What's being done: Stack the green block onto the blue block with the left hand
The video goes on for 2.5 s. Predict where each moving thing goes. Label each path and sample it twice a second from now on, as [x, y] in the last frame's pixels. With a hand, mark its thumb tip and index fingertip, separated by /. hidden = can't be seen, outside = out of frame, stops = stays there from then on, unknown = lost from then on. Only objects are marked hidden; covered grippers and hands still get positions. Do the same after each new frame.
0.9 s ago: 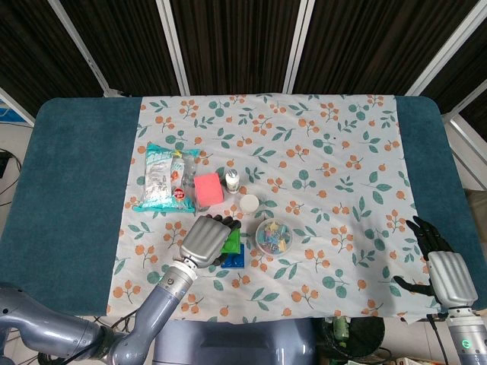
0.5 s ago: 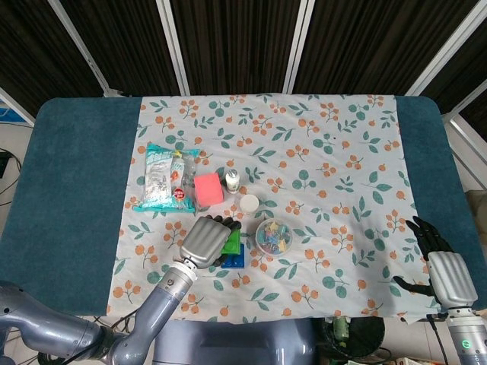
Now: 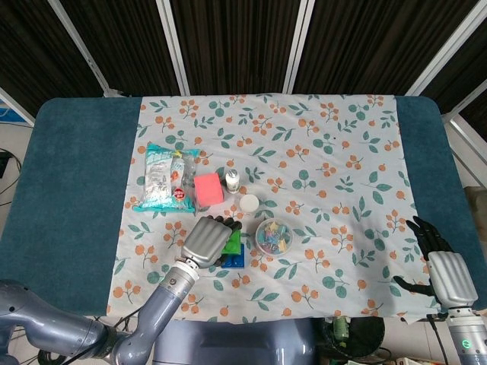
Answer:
left robot hand: [224, 257]/[239, 227] [226, 256]/[240, 227] [228, 259]/[242, 229] [229, 261]/[243, 230] [222, 261]/[243, 220] [198, 259]/[219, 212]

